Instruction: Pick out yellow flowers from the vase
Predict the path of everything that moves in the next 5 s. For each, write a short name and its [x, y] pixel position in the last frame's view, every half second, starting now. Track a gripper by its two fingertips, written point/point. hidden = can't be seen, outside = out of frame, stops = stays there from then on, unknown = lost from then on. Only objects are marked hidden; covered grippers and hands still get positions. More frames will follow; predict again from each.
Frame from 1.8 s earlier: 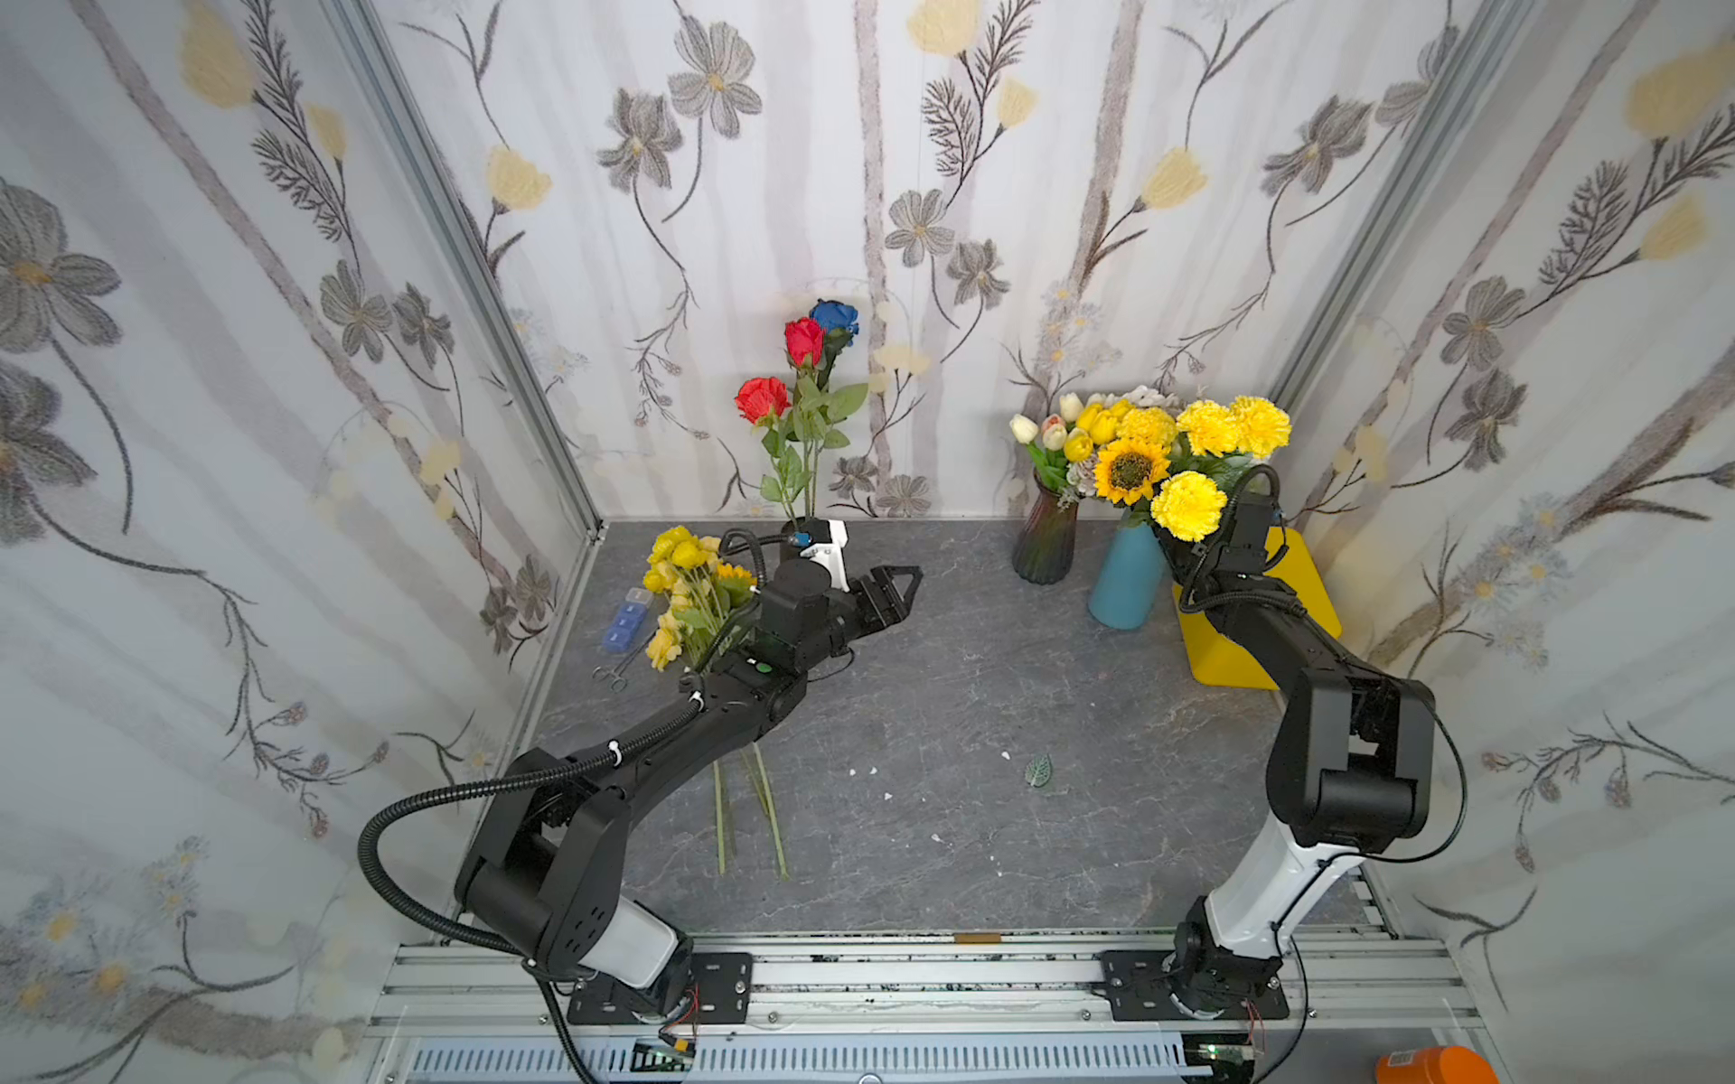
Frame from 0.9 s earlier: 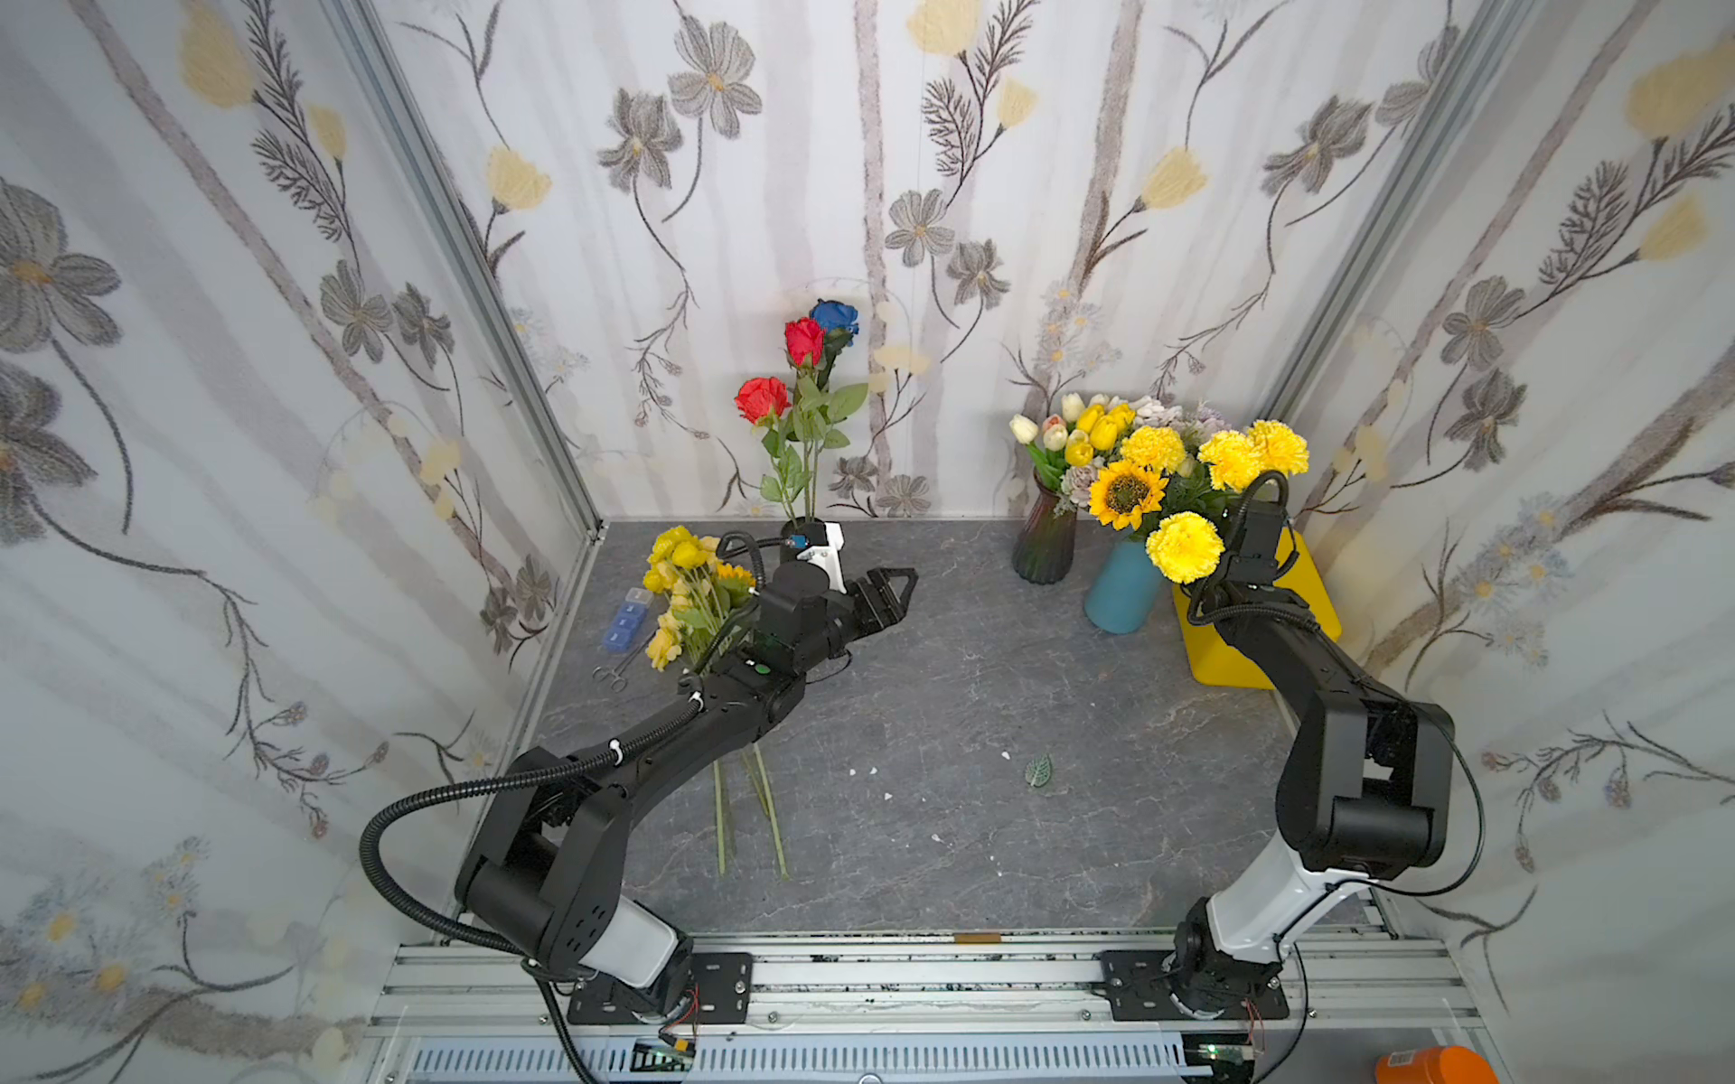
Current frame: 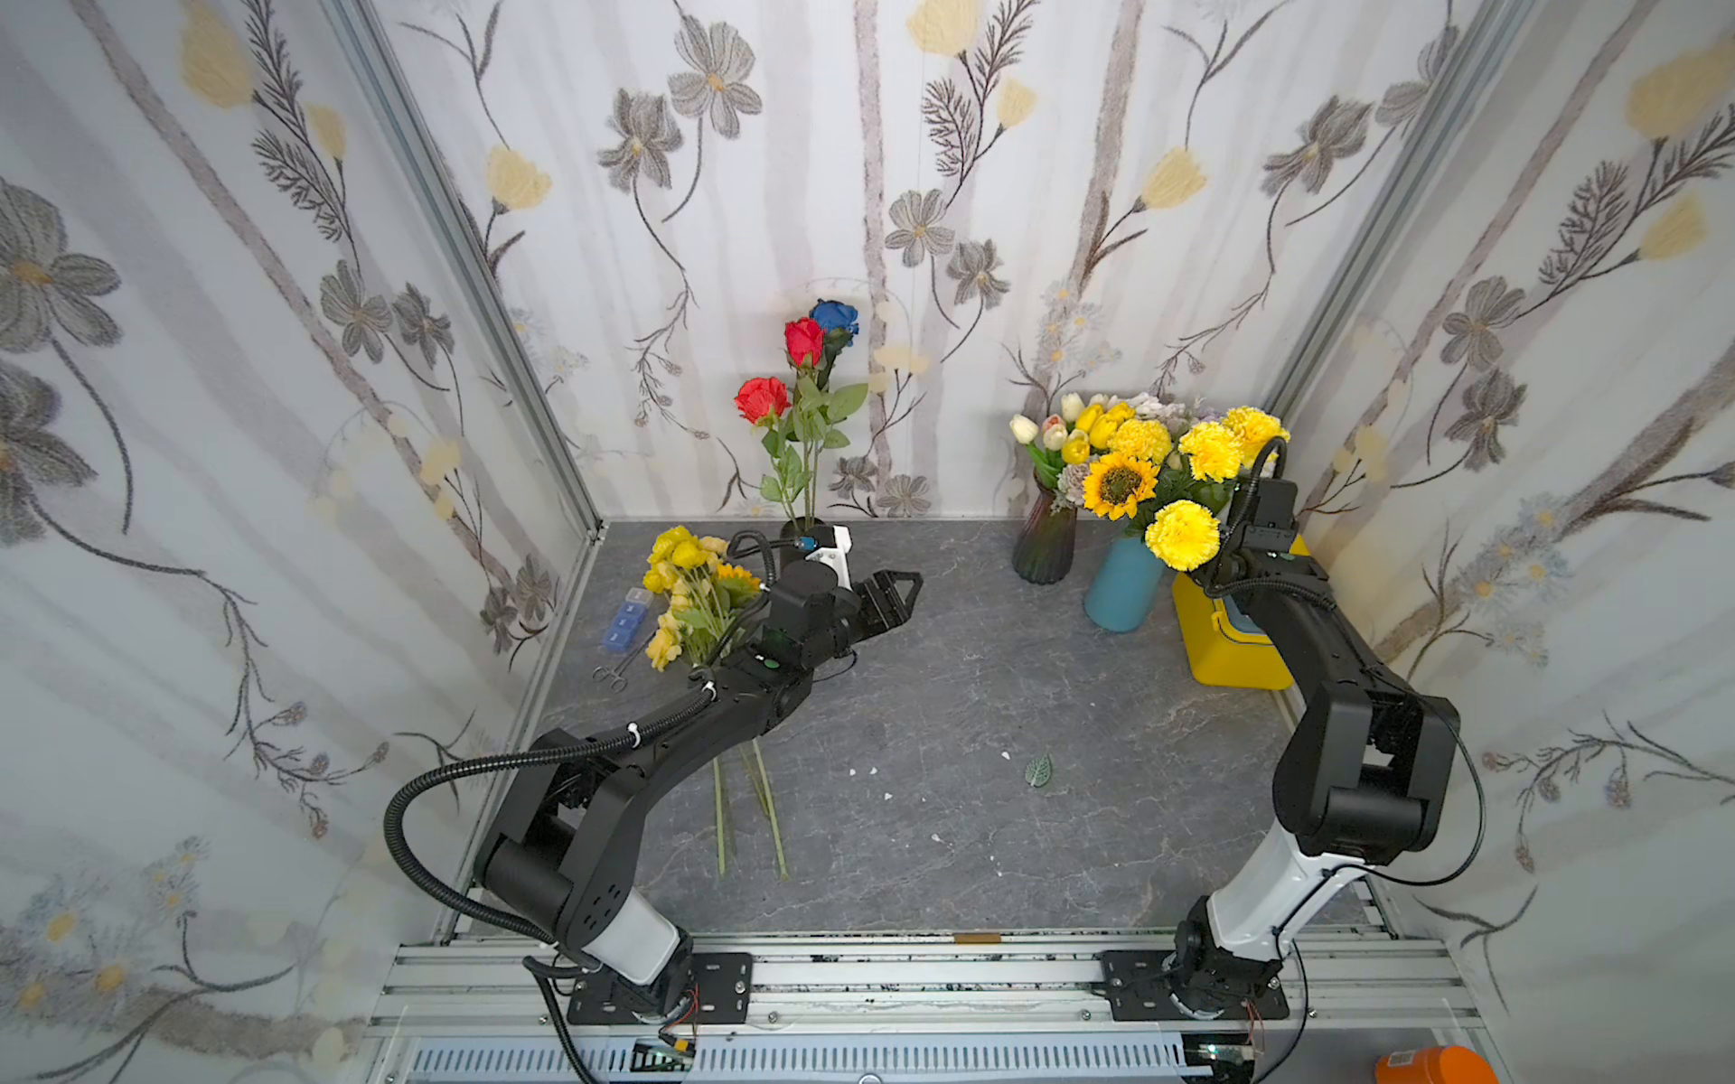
teal vase: [1128, 572] [1125, 572] [1125, 572] [1124, 572] [1123, 572] [1121, 572] [1120, 573] [1114, 586] [1099, 605] [1060, 625] [1010, 642]
yellow carnation: [1166, 545] [1163, 556] [1163, 554] [1156, 554] [1146, 557] [1138, 558] [1136, 563] [1132, 578] [1122, 596] [1085, 618] [1040, 649]
yellow carnation: [1187, 488] [1182, 485] [1171, 501] [1167, 503] [1164, 502] [1158, 501] [1155, 506] [1147, 523] [1125, 544] [1072, 565] [1019, 596]
yellow carnation: [1217, 474] [1212, 472] [1212, 498] [1213, 504] [1210, 504] [1203, 499] [1197, 502] [1189, 521] [1169, 541] [1117, 555] [1062, 578]
right gripper: [1190, 547]/[1209, 520] [1196, 539]/[1214, 512] [1149, 577]/[1181, 556] [1116, 579]/[1159, 565] [1105, 568]/[1152, 558] [1099, 565]/[1148, 557] [1098, 571]/[1145, 563] [1093, 584]/[1139, 576] [1080, 600]/[1126, 591] [1039, 619]/[1085, 607] [991, 636]/[1037, 621]

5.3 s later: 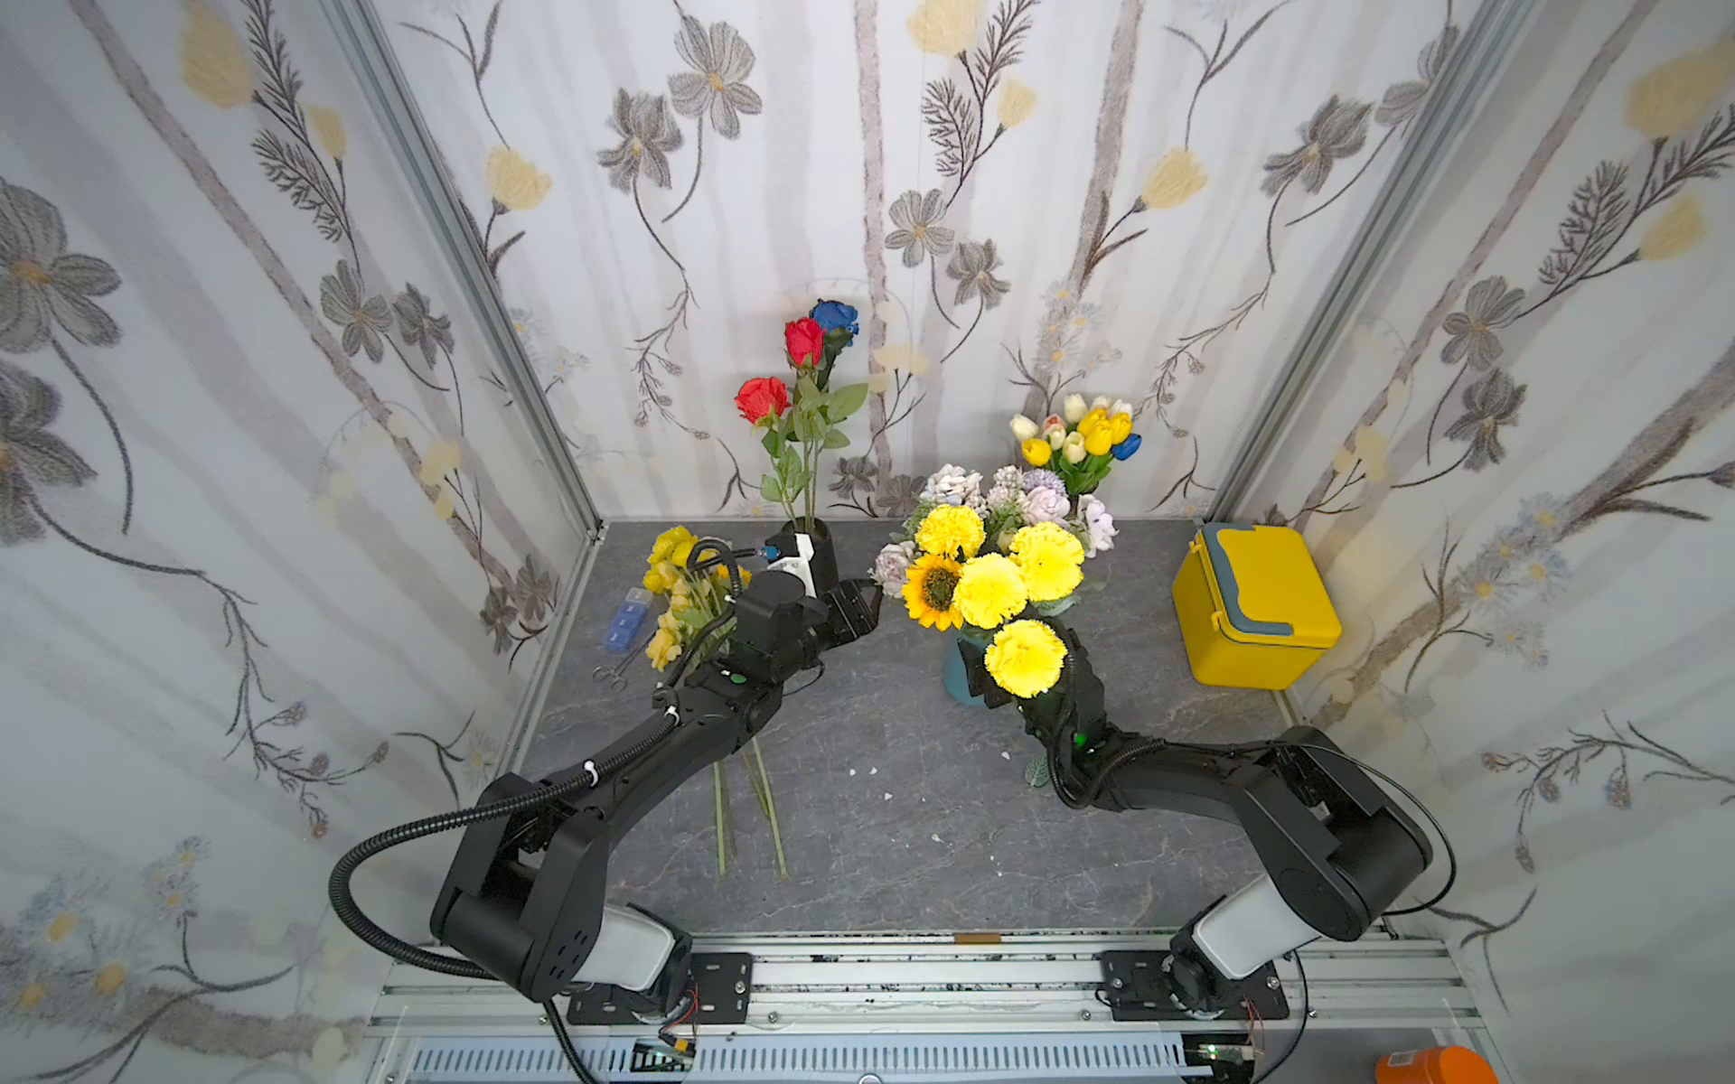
teal vase: [976, 648] [930, 623] [925, 619] stops
yellow carnation: [1011, 656] [946, 612] [942, 609] [938, 607] [935, 604] [935, 604] [935, 604] [936, 598] [944, 582] stops
yellow carnation: [987, 607] [924, 572] [919, 568] stops
yellow carnation: [1027, 585] [962, 550] stops
left gripper: [884, 580]/[878, 588] [843, 583]/[843, 593] [830, 593]/[833, 603] [817, 602]/[823, 613] [805, 614]/[814, 625] [795, 631]/[807, 640] [794, 640]/[808, 645] [802, 643]/[821, 648] [835, 647]/[879, 659] [872, 635]/[906, 655] [912, 600]/[937, 615]
right gripper: [957, 645]/[1003, 626] [908, 618]/[957, 602] [915, 628]/[966, 606] [922, 638]/[975, 610] [927, 643]/[980, 612] [925, 636]/[975, 610] [919, 629]/[968, 604] [930, 619]/[974, 590] [939, 595]/[981, 576] stops

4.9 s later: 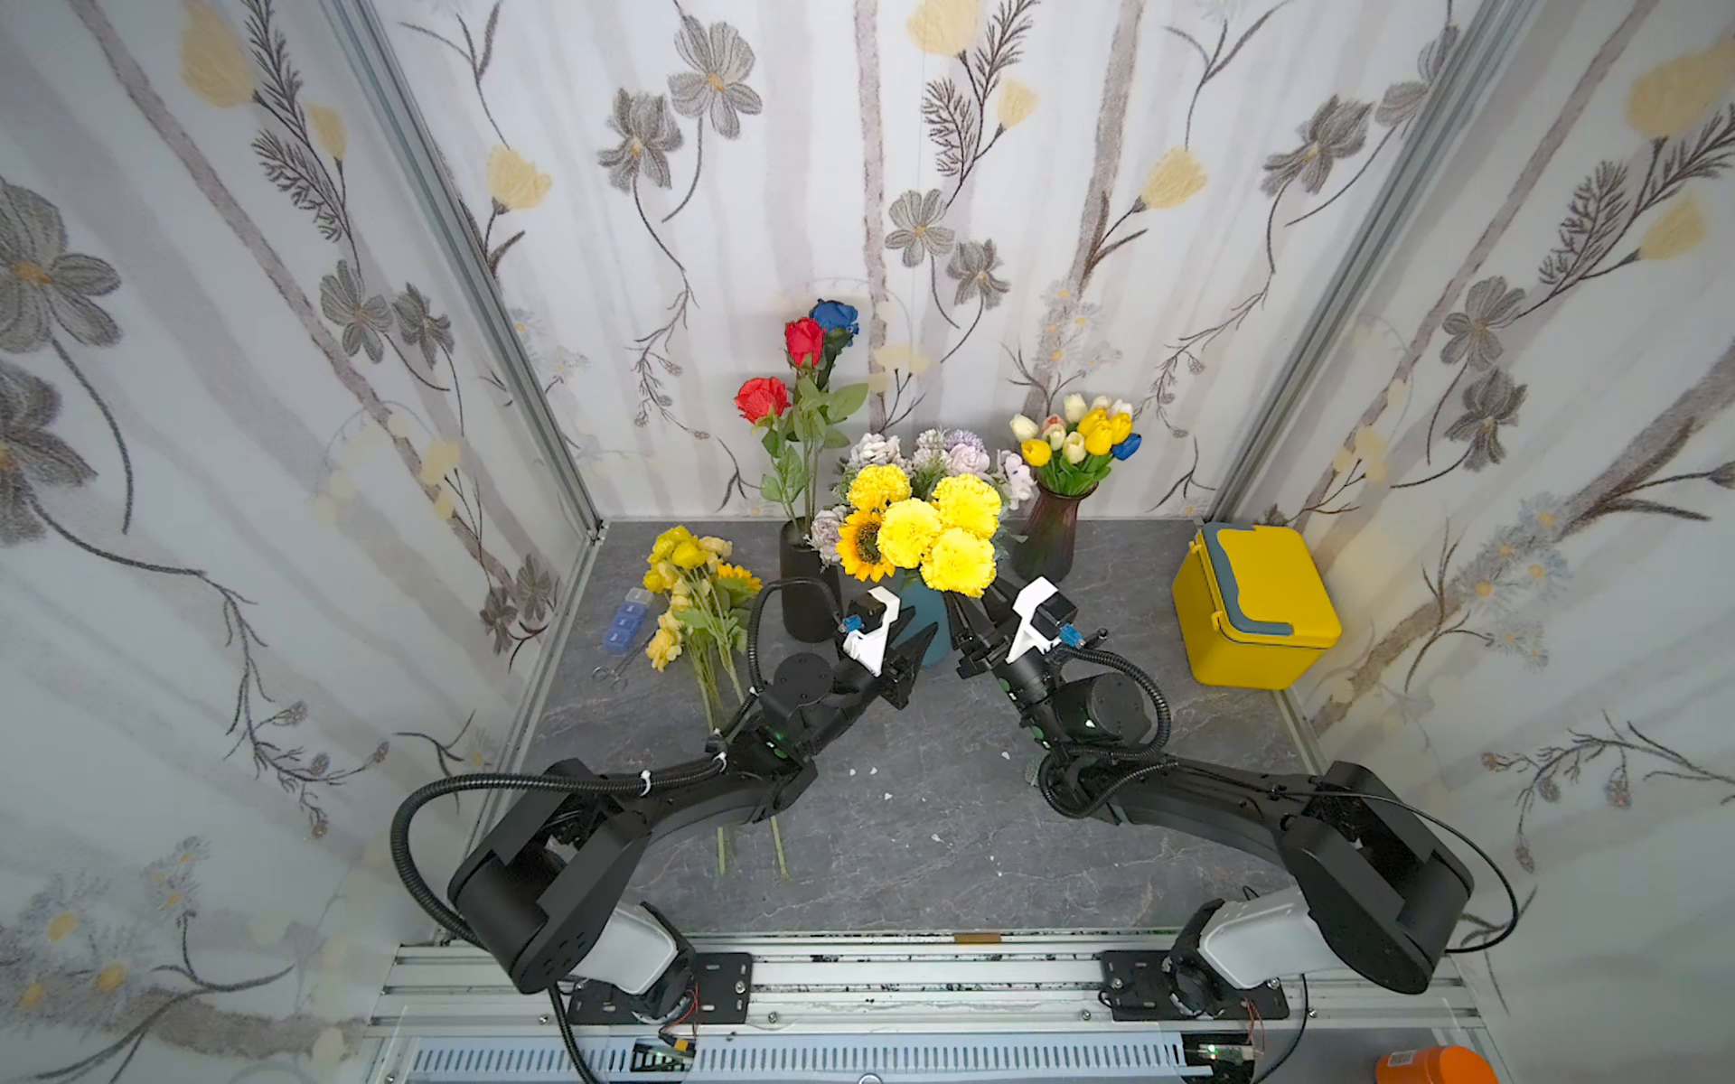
yellow carnation: [946, 580] [946, 580] [946, 580] [945, 580] [935, 580] [925, 585] [914, 590] [893, 589] [873, 588] [819, 602] [829, 632]
left gripper: [914, 607]/[938, 623] [909, 580]/[936, 594] [908, 573]/[935, 585] [911, 572]/[935, 581] [917, 576]/[931, 583] [918, 586]/[926, 592] [909, 594]/[918, 599] [893, 595]/[901, 600] [876, 596]/[884, 602] [857, 604]/[867, 610] [859, 664]/[870, 672]
right gripper: [943, 591]/[981, 572] [943, 591]/[981, 572] [943, 591]/[981, 572] [942, 591]/[980, 569] [938, 594]/[979, 561] [946, 599]/[995, 553] [959, 605]/[1017, 556] [963, 614]/[1023, 572] [968, 623]/[1030, 588] [965, 642]/[1017, 602] [882, 704]/[907, 674]

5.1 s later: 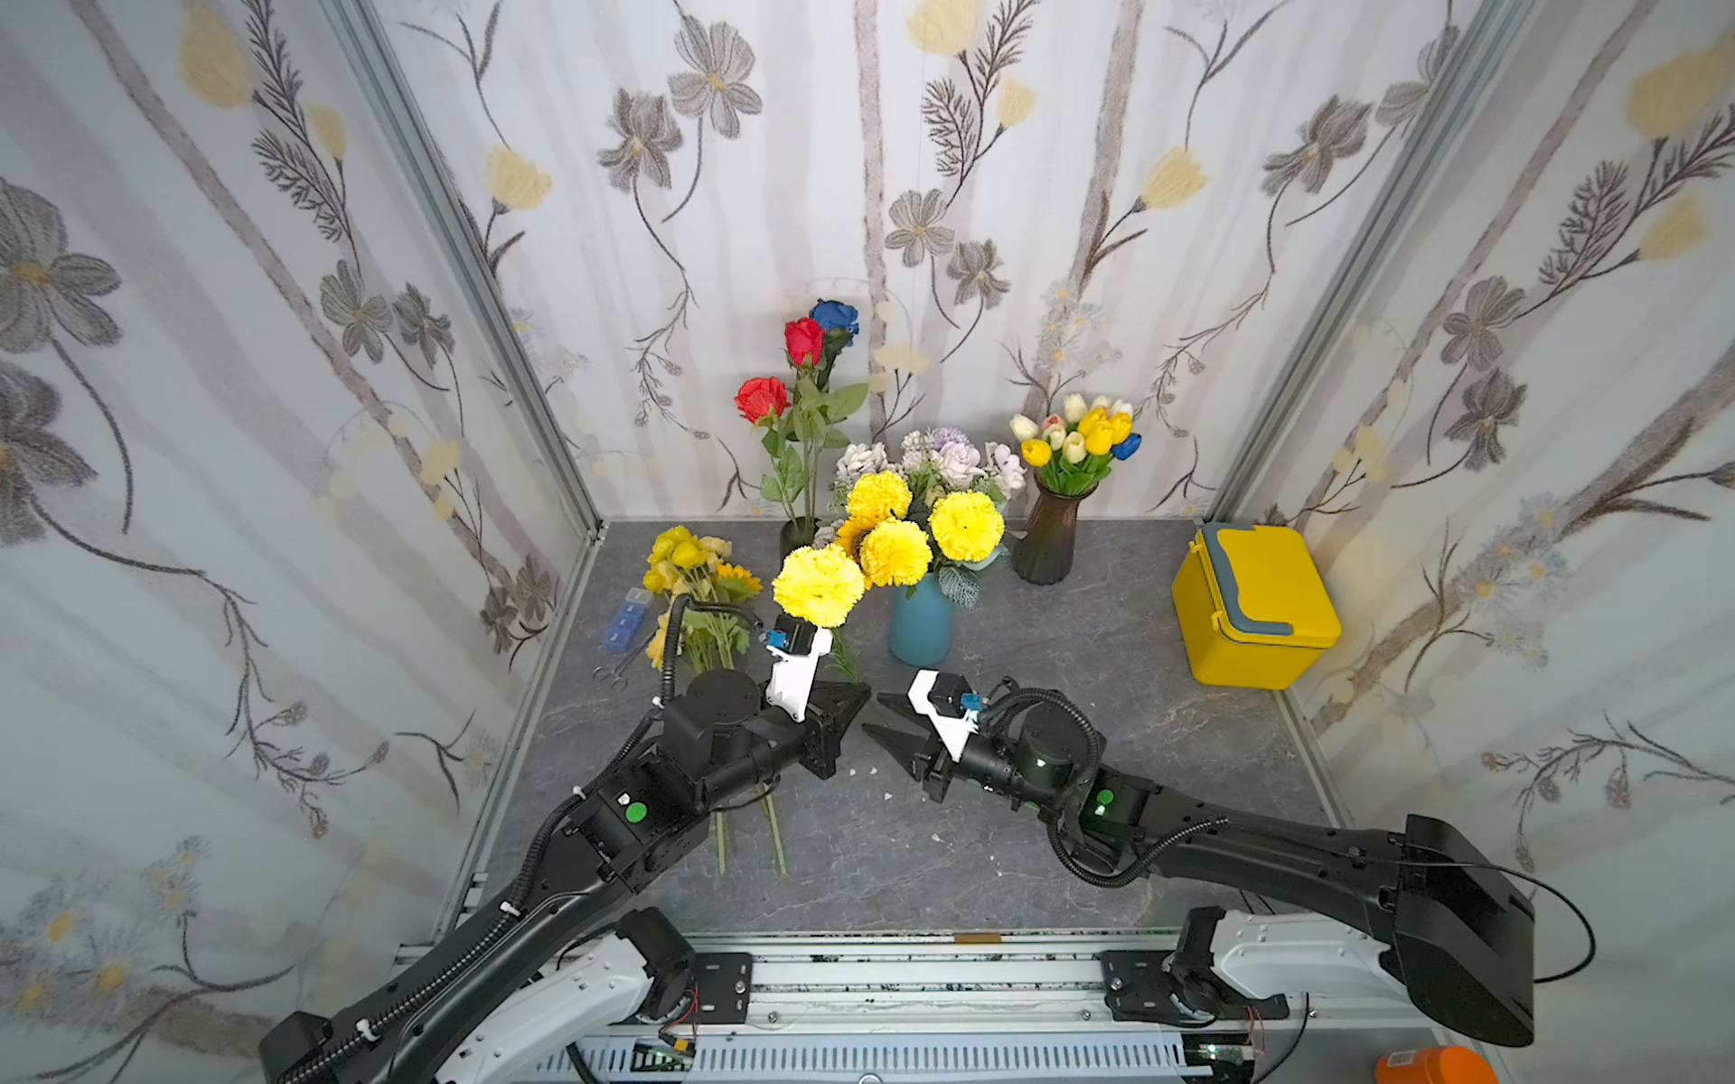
yellow carnation: [832, 640] [830, 640] [824, 644] [794, 708] [824, 718] stops
left gripper: [859, 680]/[870, 688] [807, 682]/[839, 698] [752, 683]/[804, 706] [653, 683]/[715, 683] [650, 682]/[715, 680] [684, 676]/[749, 673] [707, 687]/[773, 681] stops
right gripper: [859, 721]/[878, 694] [857, 724]/[871, 706] [852, 726]/[862, 718] [822, 726]/[830, 715] [832, 727]/[842, 709] [871, 738]/[900, 698] [930, 662]/[974, 635] [907, 606]/[949, 579] [901, 592]/[938, 569] [898, 585]/[932, 565] [893, 579]/[922, 562]

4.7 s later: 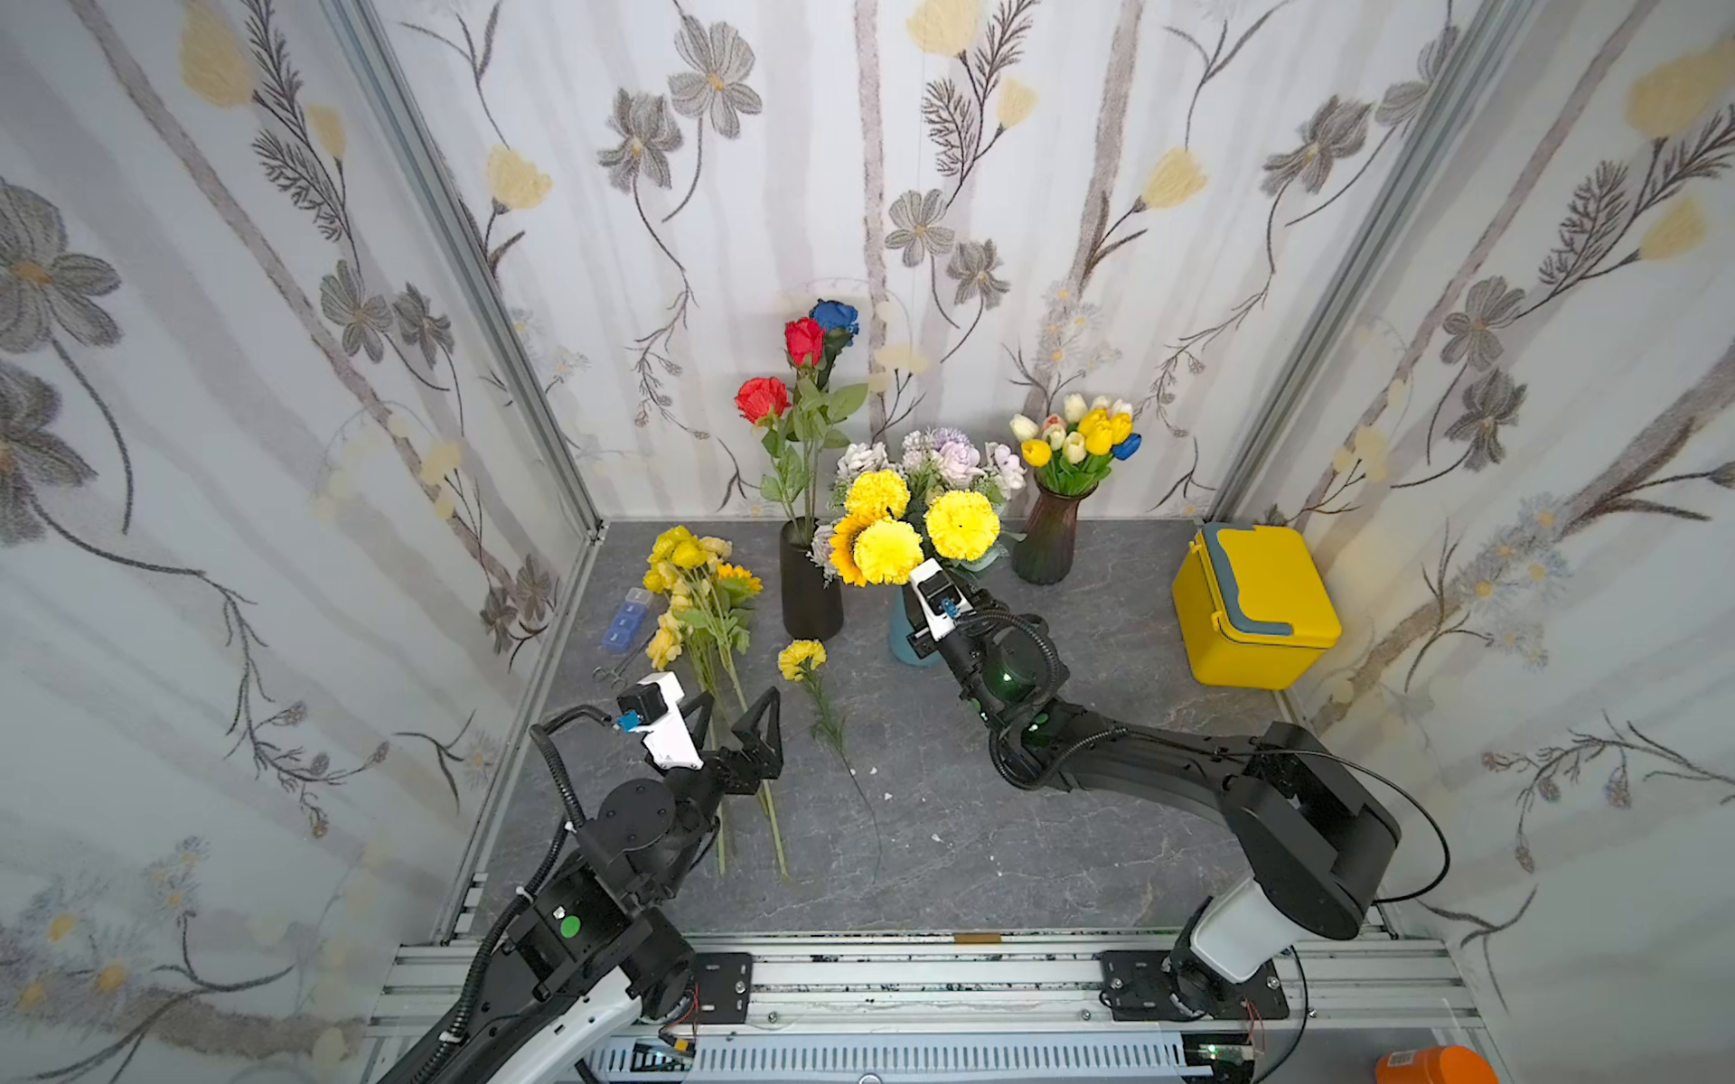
yellow carnation: [897, 572] [895, 568] [898, 558] [914, 547] [918, 538] [923, 528] [931, 521] [933, 518] [933, 518] [922, 514] [891, 531]
left gripper: [710, 694]/[775, 688] [708, 694]/[775, 688] [708, 694]/[773, 688] [718, 692]/[785, 687] [793, 660]/[854, 668] [877, 595]/[922, 616] [904, 540]/[938, 558] [910, 523]/[938, 535] [921, 518]/[936, 524] [917, 512]/[926, 518] [894, 538]/[904, 543]
right gripper: [897, 583]/[930, 564] [892, 576]/[918, 561] [898, 563]/[909, 558] [911, 552]/[919, 547] [913, 541]/[921, 536] [918, 524]/[926, 519] [931, 513]/[939, 508] [933, 508]/[943, 502] [931, 505]/[950, 491] [924, 500]/[952, 474] [943, 531]/[982, 502]

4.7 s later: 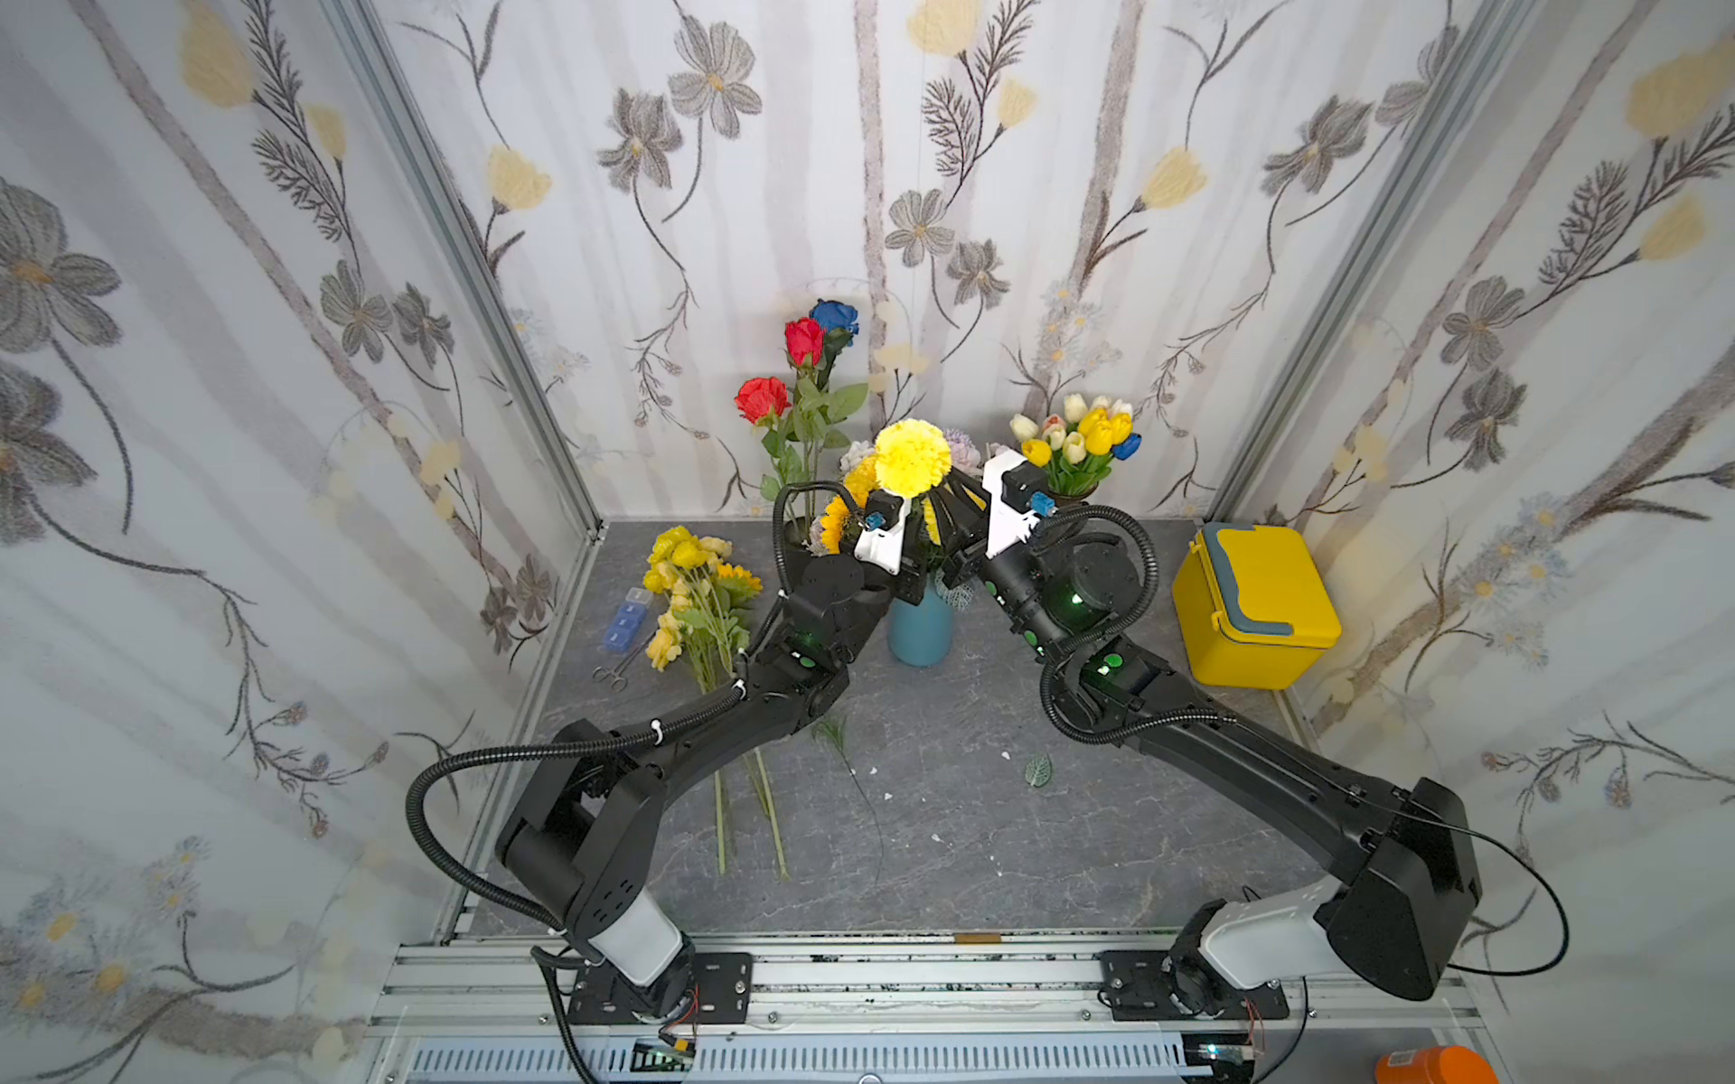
yellow carnation: [916, 512] [875, 544] [833, 576] [803, 611] [822, 659] [841, 707] [851, 730] stops
left gripper: [914, 509]/[922, 515] [882, 557]/[892, 562] [850, 604]/[862, 610] [825, 647]/[838, 652] [830, 669]/[843, 674] [836, 690]/[847, 696] [830, 702]/[844, 707] [816, 707]/[835, 710] [802, 707]/[821, 704] [780, 705]/[816, 698] [819, 670]/[865, 680]
right gripper: [922, 499]/[951, 469] [957, 552]/[1003, 524] [991, 605]/[1054, 579] [1016, 649]/[1092, 625] [1002, 654]/[1078, 633] [987, 659]/[1063, 642] [963, 633]/[1035, 611] [933, 585]/[998, 556] [916, 563]/[965, 543] [919, 552]/[943, 541] [931, 541]/[942, 535]

